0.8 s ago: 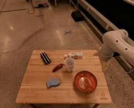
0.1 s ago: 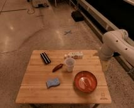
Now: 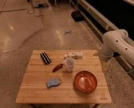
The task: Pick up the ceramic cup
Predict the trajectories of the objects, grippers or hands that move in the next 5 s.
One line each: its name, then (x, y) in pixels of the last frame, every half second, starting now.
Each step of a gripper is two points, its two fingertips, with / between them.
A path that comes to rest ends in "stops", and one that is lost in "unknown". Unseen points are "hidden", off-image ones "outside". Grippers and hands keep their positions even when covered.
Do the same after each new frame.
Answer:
robot gripper: (93, 55)/(104, 71) (93, 55)/(104, 71) (90, 55)/(101, 71) (83, 56)/(94, 71) (77, 57)/(88, 71) (74, 57)/(85, 71) (71, 58)/(82, 71) (69, 59)/(80, 71) (69, 60)/(79, 72) (68, 60)/(78, 72) (70, 62)/(76, 70)

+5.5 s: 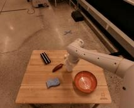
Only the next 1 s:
robot gripper: (71, 65)/(73, 67) (71, 63)/(72, 65) (70, 61)/(71, 63)

